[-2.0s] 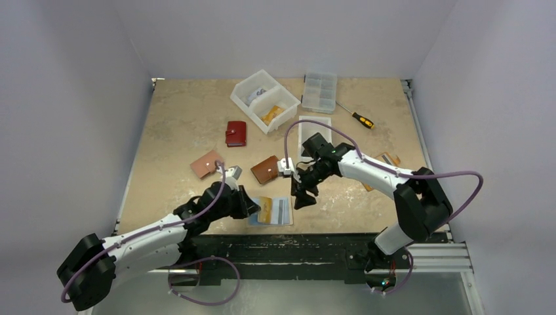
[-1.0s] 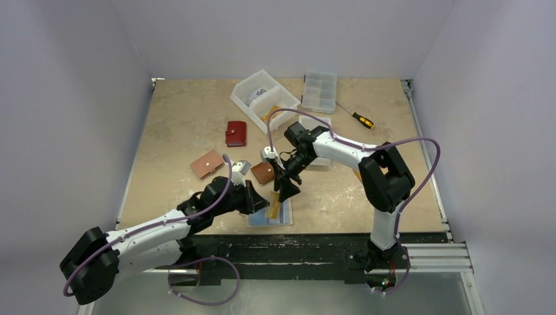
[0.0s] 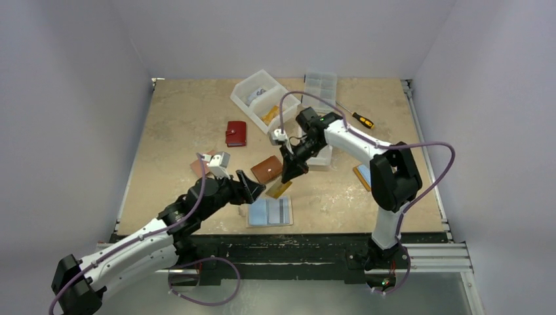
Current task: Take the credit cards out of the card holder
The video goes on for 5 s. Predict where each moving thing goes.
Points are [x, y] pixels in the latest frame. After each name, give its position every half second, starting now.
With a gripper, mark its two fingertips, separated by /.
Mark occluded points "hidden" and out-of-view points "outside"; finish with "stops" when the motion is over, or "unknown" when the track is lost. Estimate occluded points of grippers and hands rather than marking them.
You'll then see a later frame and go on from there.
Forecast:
gold credit card: [280, 188] [281, 124] [278, 113] [277, 110] [273, 113] stops
left gripper: [265, 186]/[254, 202] [258, 183]/[249, 199] [259, 181]/[251, 197] [258, 177]/[249, 193] [257, 177]/[248, 193] [257, 178]/[248, 194] [256, 177]/[248, 194] [256, 177]/[248, 193] [264, 177]/[256, 192] [273, 179]/[264, 191] [278, 186]/[271, 196]
right gripper: [282, 182]/[286, 181] [283, 120]/[287, 120] [280, 108]/[283, 108] [278, 105]/[282, 106] [273, 108]/[277, 109] [272, 111]/[277, 112] [270, 104]/[280, 112] [275, 94]/[289, 112] [300, 131]/[317, 140] [318, 159]/[338, 169] [316, 170]/[338, 178]

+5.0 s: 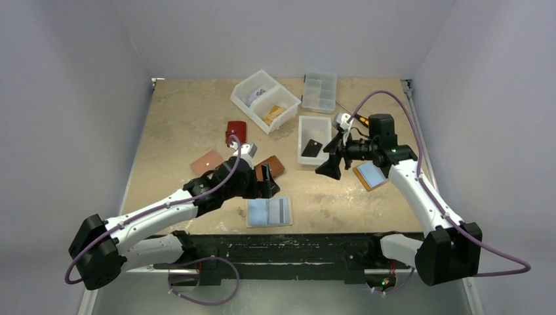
left gripper: [279, 187]/[272, 197] [284, 203]/[280, 208] [291, 211]/[285, 216] [288, 214]/[282, 217] [286, 217]/[280, 219] [285, 214]/[279, 218] [284, 211]/[279, 216] [283, 208]/[278, 214] [280, 209]/[272, 216] [276, 209]/[267, 217] [272, 208]/[262, 217]
right gripper: [316, 171]/[338, 179] [316, 177]/[338, 184] [316, 180]/[338, 184] [317, 181]/[338, 185] [317, 181]/[339, 186] [316, 182]/[338, 187] [315, 183]/[337, 188] [314, 184]/[336, 190] [297, 195]/[317, 194] [282, 201]/[296, 197] [271, 205]/[281, 202]

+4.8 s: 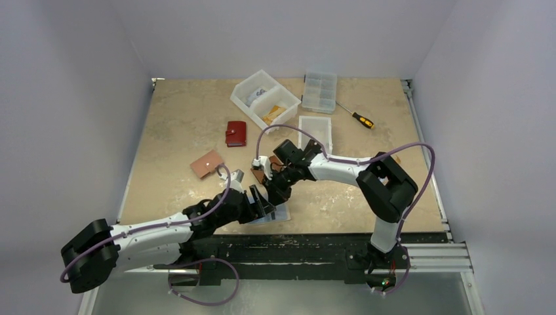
blue card holder: [268, 209] [268, 209] [268, 209] [268, 206] [273, 202] [280, 203] [284, 200] [285, 196] [282, 193] stops
silver credit card: hidden hidden [261, 208] [262, 205] [269, 201] [276, 201] [280, 199] [282, 195] [281, 192] stops
left gripper: [275, 208]/[264, 217] [267, 208]/[257, 218] [262, 207]/[255, 215] [261, 205]/[258, 209] [268, 201]/[265, 204] [274, 202]/[272, 205] [278, 200]/[275, 202] [279, 197]/[277, 200] [277, 195]/[275, 198] stops
right gripper: [273, 204]/[283, 201] [268, 205]/[277, 203] [278, 199]/[293, 192] [293, 194]/[315, 190] [297, 200]/[321, 195] [299, 203]/[323, 199] [300, 205]/[324, 201] [298, 205]/[323, 201] [295, 202]/[320, 197] [293, 197]/[318, 193] [292, 195]/[316, 191]

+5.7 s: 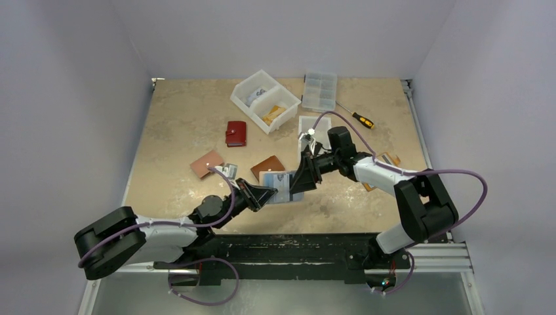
blue card holder: [281, 187] [284, 187] [286, 187] [288, 186] [295, 186] [297, 183] [298, 182] stops
silver credit card: [281, 186] [284, 186] [285, 186] [287, 186] [294, 186] [296, 184] [298, 183] stops
left gripper: [277, 190]/[275, 192] [279, 190]/[278, 193] [277, 190]/[274, 194] [269, 189]/[260, 204] [262, 198]/[252, 213] [260, 195]/[250, 210] [259, 193]/[248, 208] [258, 192]/[246, 208] stops
right gripper: [291, 192]/[314, 188] [289, 189]/[308, 185] [289, 187]/[292, 187] [291, 187]/[295, 188] [298, 188]/[302, 188] [301, 185]/[304, 186] [303, 184]/[306, 185] stops

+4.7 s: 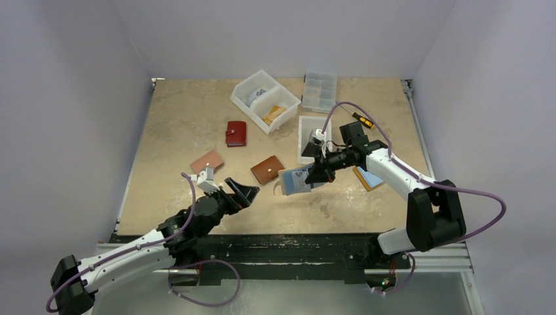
blue card holder: [301, 180] [301, 180] [301, 180] [300, 181] [300, 180] [299, 179] [298, 179] [298, 178] [284, 178] [281, 186] [279, 195]
left gripper: [259, 188]/[248, 205] [259, 187]/[248, 205] [260, 185]/[249, 204] [265, 181]/[259, 197] [282, 178]/[272, 194] [285, 182]/[272, 198] [288, 186]/[276, 201] [285, 187]/[280, 193] [275, 190]/[273, 192] [271, 186]/[264, 194] [267, 182]/[255, 196]

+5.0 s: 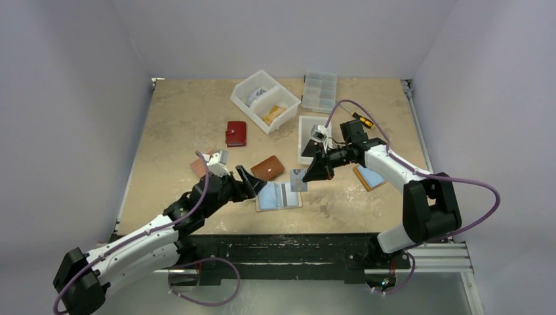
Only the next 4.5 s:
silver credit card: [298, 180] [298, 181] [298, 181] [299, 181] [281, 147] [262, 109] [253, 92] [254, 91] [255, 94] [255, 95]
left gripper: [267, 182]/[255, 197] [282, 182]/[265, 197] [293, 181]/[279, 193] [296, 182]/[292, 185] [279, 147]/[276, 150] [260, 109]/[256, 112] [251, 92]/[248, 95] [251, 91]/[248, 94] [245, 87]/[238, 89] [214, 64]/[228, 78]
right gripper: [302, 180]/[305, 182] [302, 181]/[305, 183] [302, 181]/[304, 183] [303, 180]/[306, 182] [306, 180]/[317, 183] [310, 179]/[329, 183] [311, 179]/[334, 184] [311, 179]/[334, 184] [312, 179]/[335, 184] [317, 176]/[341, 181]

